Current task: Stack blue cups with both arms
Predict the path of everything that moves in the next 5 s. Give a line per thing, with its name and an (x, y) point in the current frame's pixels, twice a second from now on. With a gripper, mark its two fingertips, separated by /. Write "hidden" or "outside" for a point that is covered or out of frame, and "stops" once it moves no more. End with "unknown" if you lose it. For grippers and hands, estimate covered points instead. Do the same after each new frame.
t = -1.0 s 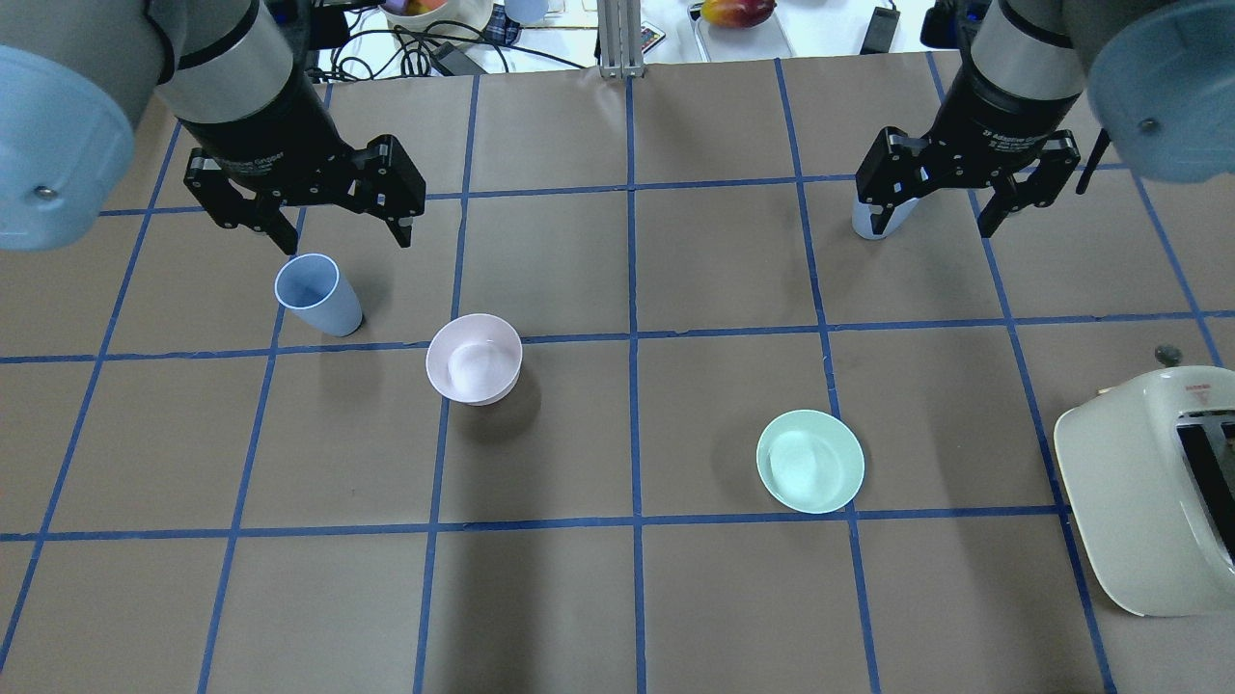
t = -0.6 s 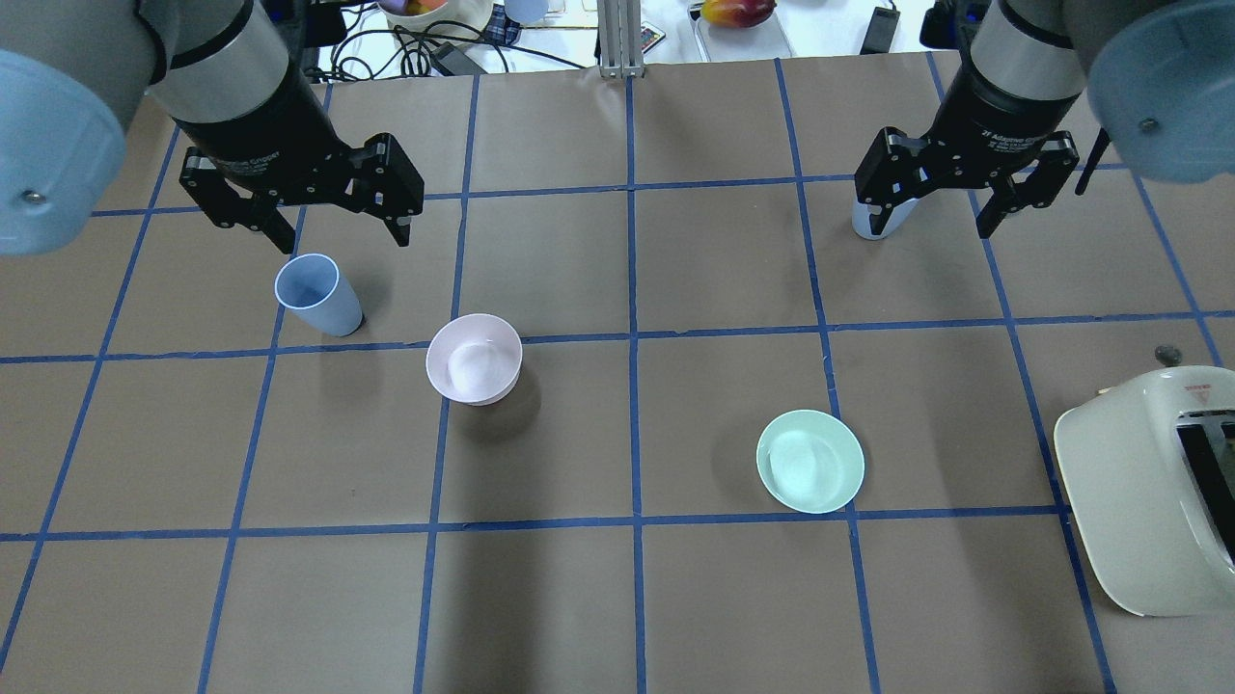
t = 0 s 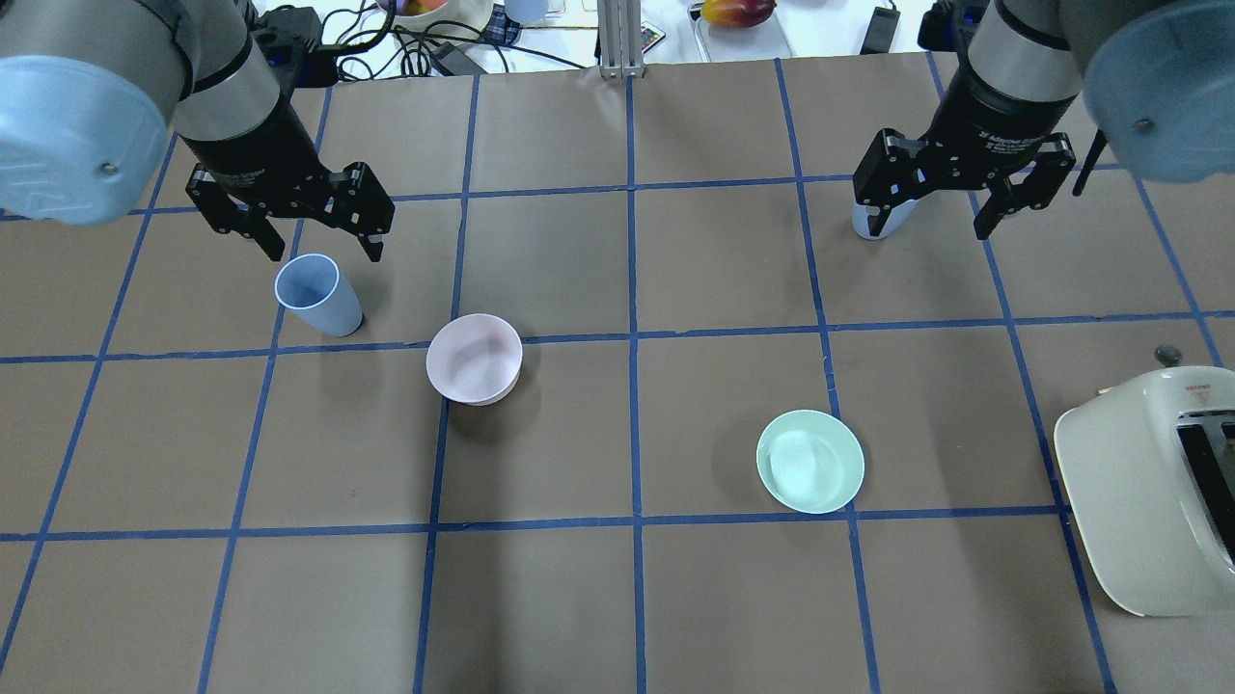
blue cup: (318, 295) (318, 295) (318, 295) (326, 274) (445, 245) (593, 262) (631, 260) stops
blue cup: (888, 197) (888, 197) (888, 197) (888, 197) (888, 197) (888, 197) (897, 200) (902, 190) (855, 184) (735, 199) (663, 219)
robot's left gripper: (285, 256)/(376, 255) (291, 277)/(364, 277) (313, 295)/(358, 295) (343, 276)/(346, 276) (463, 212)/(466, 212) (615, 252)/(618, 252) (647, 258)/(660, 256) (555, 239)/(625, 222) (405, 305)/(502, 296) (366, 276)/(469, 267) (324, 209)/(425, 200)
robot's right gripper: (875, 229)/(972, 232) (884, 212)/(977, 216) (900, 187)/(983, 194) (901, 181)/(975, 180) (906, 187)/(975, 185) (905, 191)/(962, 191) (928, 195)/(933, 195) (931, 184)/(935, 184) (889, 175)/(893, 175) (771, 193)/(775, 193) (695, 218)/(699, 219)

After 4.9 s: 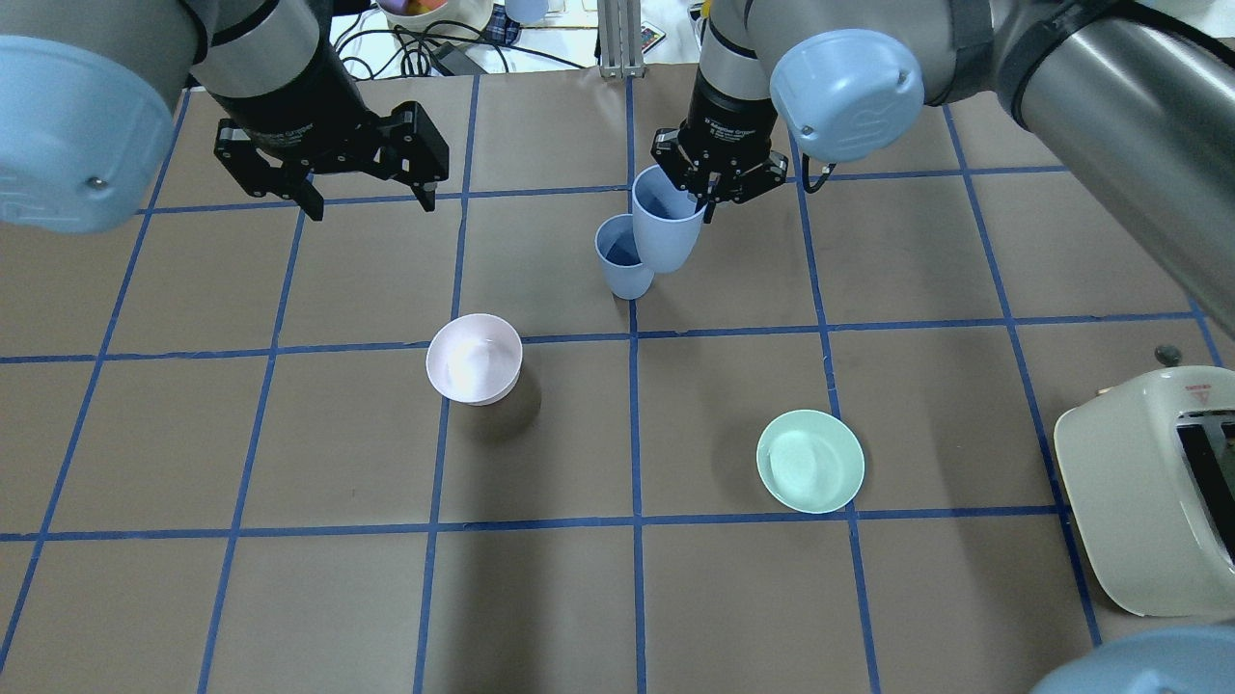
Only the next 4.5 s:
blue cup: (666, 218) (644, 228) (628, 227) stops
robot's right gripper: (700, 216)/(705, 217) (677, 228)/(681, 229) (658, 225)/(662, 226) (657, 229)/(661, 230) (662, 217)/(665, 218) (647, 199)/(685, 208) (668, 187)/(744, 205) (748, 185)/(835, 197) (838, 187)/(937, 193) (897, 184)/(1003, 188)

